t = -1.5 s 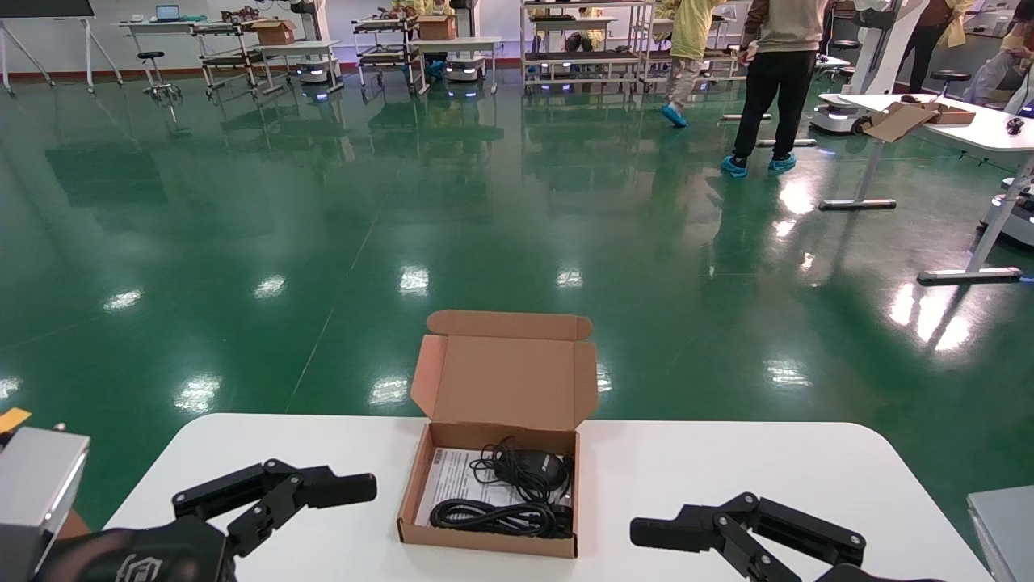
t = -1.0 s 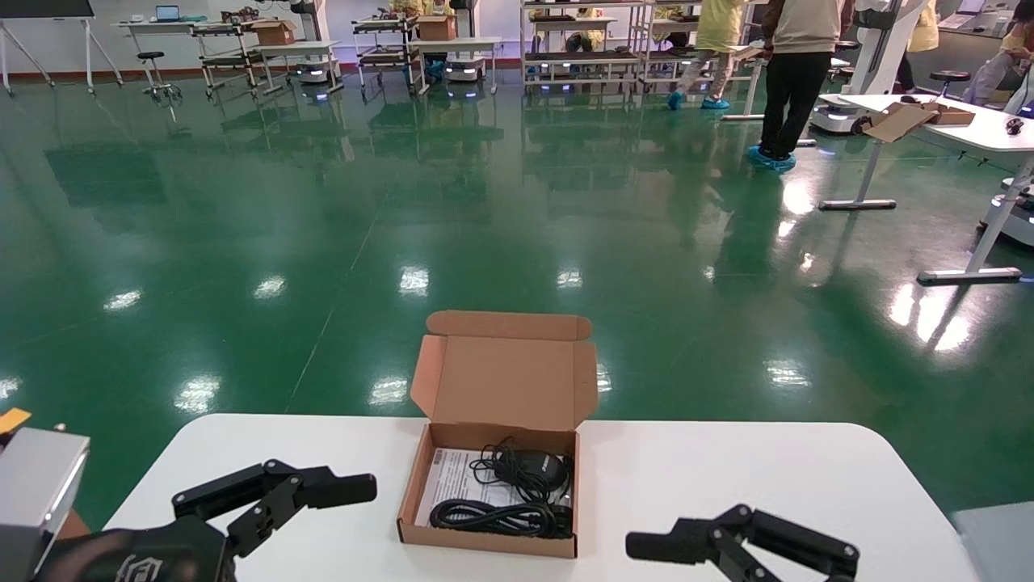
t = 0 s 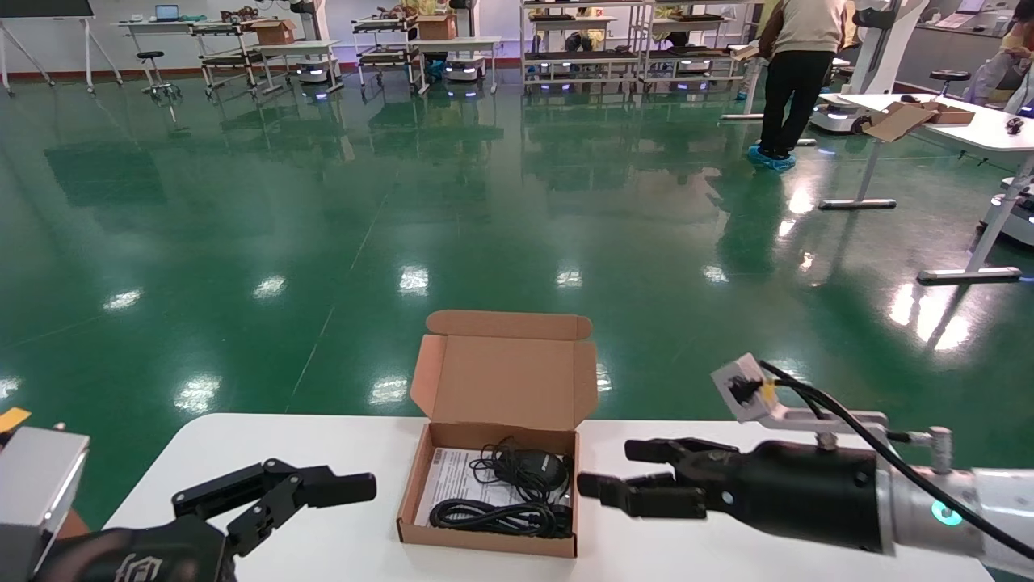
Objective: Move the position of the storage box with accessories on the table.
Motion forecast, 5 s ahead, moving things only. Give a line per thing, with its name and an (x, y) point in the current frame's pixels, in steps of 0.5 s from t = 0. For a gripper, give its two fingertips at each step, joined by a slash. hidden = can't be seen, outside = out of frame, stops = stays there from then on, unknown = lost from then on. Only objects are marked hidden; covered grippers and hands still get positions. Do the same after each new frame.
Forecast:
open cardboard box with accessories: (499, 438) (499, 438) (499, 438) (499, 438) (499, 438) (498, 438) (491, 441) (483, 448) (483, 447) (493, 429) (509, 396)
robot's right gripper: (591, 496)/(626, 464) (574, 480)/(615, 460) (569, 491)/(614, 473) (560, 501)/(607, 485) (563, 514)/(610, 497) (566, 518)/(610, 502) (579, 515)/(610, 504) (600, 511)/(611, 506) (613, 500)/(616, 499) (634, 471)/(637, 469) (683, 428)/(686, 426)

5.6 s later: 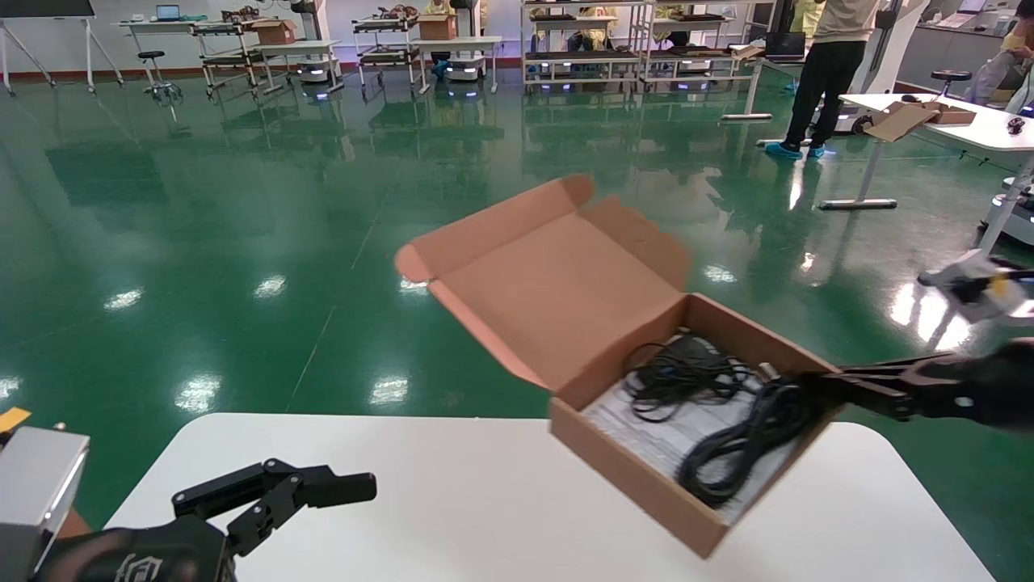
open cardboard box with accessories: (622, 360) (787, 323) (866, 378) (857, 425) (847, 457) (832, 433) (830, 425) (840, 432) (846, 438) stops
robot's right gripper: (808, 390)/(810, 388) (951, 379)/(954, 378) outside outside (991, 538)/(995, 538) (967, 513)/(971, 513) (965, 516)/(970, 516) (972, 526)/(976, 525) (977, 528)/(987, 527) (977, 512)/(1010, 510) (967, 466)/(1032, 463)

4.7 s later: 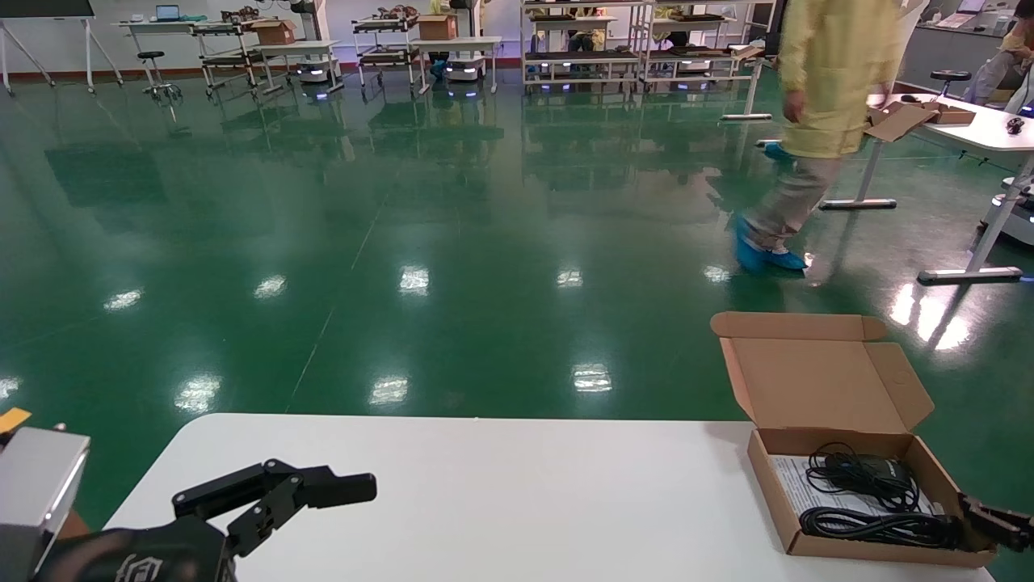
robot's right gripper: (977, 498)/(1024, 496) (957, 437)/(1027, 435) (943, 408)/(1016, 405) (870, 378)/(930, 367) (784, 370)/(830, 344) (709, 432)/(740, 374) outside/(665, 511) outside outside outside/(650, 580) unknown

